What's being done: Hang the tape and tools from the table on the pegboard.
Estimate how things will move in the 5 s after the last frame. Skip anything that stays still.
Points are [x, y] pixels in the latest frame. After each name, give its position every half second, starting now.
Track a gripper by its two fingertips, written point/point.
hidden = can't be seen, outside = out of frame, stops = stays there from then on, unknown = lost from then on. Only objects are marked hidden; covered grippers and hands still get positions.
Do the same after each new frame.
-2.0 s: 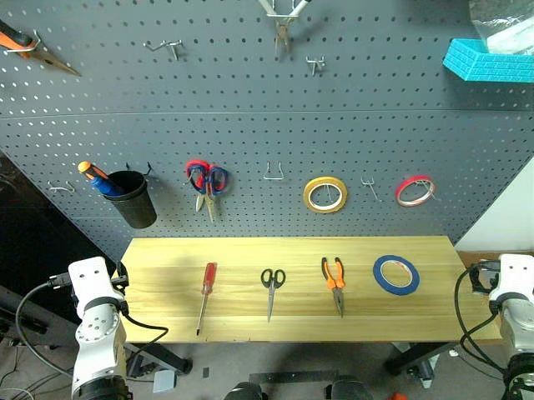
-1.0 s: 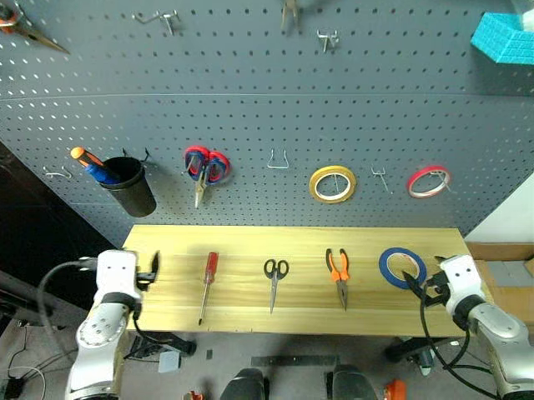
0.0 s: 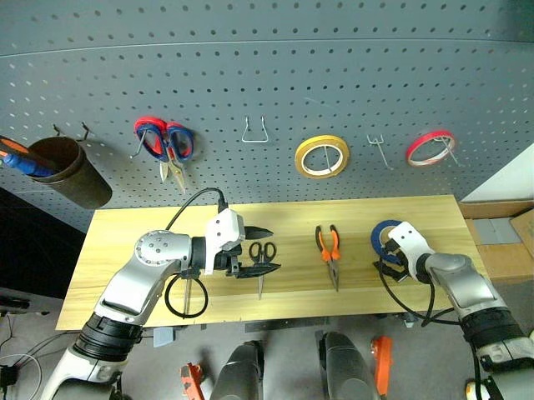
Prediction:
blue tape roll: [393, 242] [390, 245] [412, 242] [388, 189] [378, 176] [367, 162] [356, 151] [353, 150] stops
orange-handled pliers: [330, 255] [330, 255] [330, 253] [328, 252] [326, 251] [324, 250] [323, 250] [317, 251] [315, 251] [316, 248] [292, 223]
black-handled scissors: [262, 264] [262, 264] [262, 262] [260, 262] [259, 261] [257, 261] [255, 261] [250, 262] stops
red-handled screwdriver: [189, 272] [189, 272] [189, 270] [186, 272] [185, 272] [183, 272] [182, 273] [177, 276] stops
left gripper: [274, 233]/[281, 266] [272, 236]/[279, 268] [272, 231]/[279, 263] [277, 206]/[287, 238] [256, 213]/[266, 244] [234, 221]/[244, 250] [219, 224]/[227, 252] [219, 223]/[228, 252] [219, 223]/[228, 252] [212, 227]/[226, 250] [185, 220]/[206, 240]
right gripper: [374, 262]/[392, 248] [381, 261]/[389, 252] [393, 267]/[400, 256] [360, 219]/[368, 208] [343, 229]/[360, 218] [325, 238]/[351, 228] [302, 242]/[340, 233] [305, 252]/[332, 246] [306, 250]/[325, 247] [306, 245]/[322, 240] [271, 215]/[300, 198]

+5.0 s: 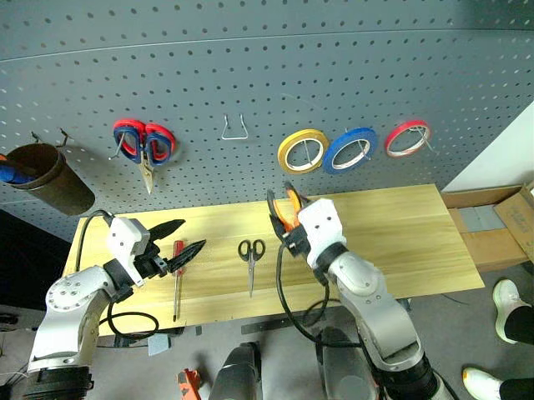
blue tape roll: [350, 151] [354, 152] [361, 151] [360, 151] [353, 151] [352, 150] [358, 150] [360, 150] [365, 151] stops
orange-handled pliers: [292, 223] [257, 159] [204, 96] [192, 78] [201, 93] [222, 115] [248, 118] [257, 124] [264, 126] stops
red-handled screwdriver: [178, 276] [179, 274] [179, 274] [179, 274] [177, 276] [177, 276] [180, 273] [181, 273] [185, 270] stops
left gripper: [185, 220]/[206, 240] [181, 209]/[203, 227] [179, 204]/[203, 223] [184, 190]/[209, 208] [186, 160]/[210, 182] [183, 159]/[210, 178] [183, 178]/[209, 193] [200, 203]/[227, 218] [212, 250]/[249, 257] [231, 264]/[261, 266] [244, 264]/[268, 266]
right gripper: [271, 215]/[300, 198] [229, 152]/[263, 125] [172, 92]/[209, 53] [161, 71]/[201, 29] [174, 88]/[209, 50] [187, 115]/[226, 76] [234, 86]/[286, 49] [267, 123]/[316, 82] [270, 218]/[298, 177] [269, 255]/[290, 213] [272, 258]/[291, 216]

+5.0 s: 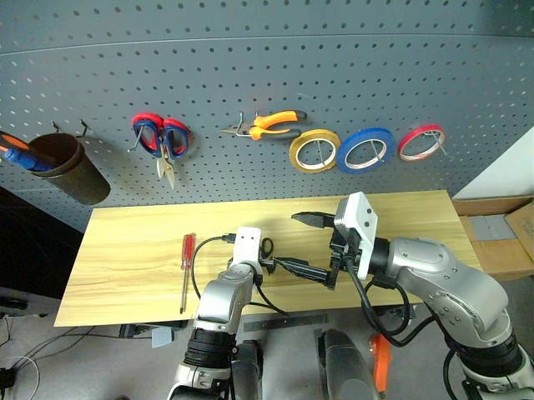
blue tape roll: [365, 151] [365, 151] [365, 151] [368, 151] [369, 152] [375, 152] [380, 154] stops
orange-handled pliers: [266, 126] [266, 126] [266, 126] [268, 126] [270, 126] [276, 126] [282, 126] stops
black-handled scissors: [259, 260] [249, 258] [239, 256] [223, 237] [209, 217] [189, 193] [162, 172] [153, 163] [161, 160] [169, 157] [173, 155]
left gripper: [244, 264]/[268, 266] [239, 260]/[253, 262] [233, 257]/[239, 258] [219, 237]/[225, 239] [205, 219]/[211, 220] [185, 196]/[195, 198] [158, 176]/[169, 178] [152, 169]/[164, 171] [161, 174]/[179, 176] [171, 178]/[193, 181] [158, 244]/[196, 246]
right gripper: [272, 258]/[291, 216] [279, 257]/[297, 215] [285, 256]/[302, 214] [297, 271]/[309, 228] [300, 274]/[308, 229] [305, 267]/[311, 221] [307, 260]/[312, 214] [307, 258]/[312, 212] [306, 258]/[311, 212] [304, 258]/[310, 212] [294, 253]/[305, 212]

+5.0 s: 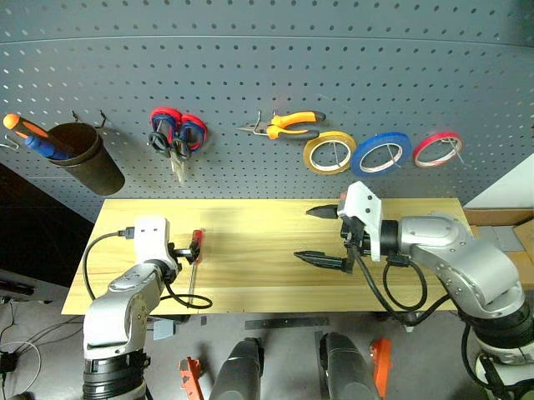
blue tape roll: [380, 155] [377, 153] [370, 152] [372, 152] [376, 153] [380, 154] [380, 154] [375, 152] [372, 153] [368, 154] [365, 155]
orange-handled pliers: [284, 126] [281, 126] [273, 126] [276, 126] [280, 126] [284, 126] [284, 126] [278, 126] [274, 127] [271, 128] [267, 131]
black-handled scissors: [173, 155] [172, 152] [159, 156] [164, 155] [166, 153] [167, 152] [168, 150] [164, 152] [161, 154] [158, 155] [156, 156]
red-handled screwdriver: [194, 264] [194, 264] [189, 267] [144, 231] [93, 186] [53, 137] [25, 61] [35, 66] [53, 94] [73, 126] [83, 148]
left gripper: [158, 244]/[196, 246] [170, 249]/[199, 249] [175, 253]/[194, 254] [134, 214]/[149, 214] [82, 166]/[101, 163] [33, 104]/[63, 104] [0, 16]/[13, 8] [3, 28]/[28, 22] [3, 21]/[46, 17] [1, 8]/[65, 6] [8, 0]/[100, 0]
right gripper: [294, 253]/[305, 212] [270, 267]/[287, 227] [266, 265]/[281, 225] [267, 262]/[279, 220] [268, 262]/[276, 216] [270, 252]/[276, 206] [275, 208]/[288, 162] [260, 174]/[279, 127] [261, 174]/[281, 127] [264, 174]/[284, 127] [270, 174]/[290, 128]

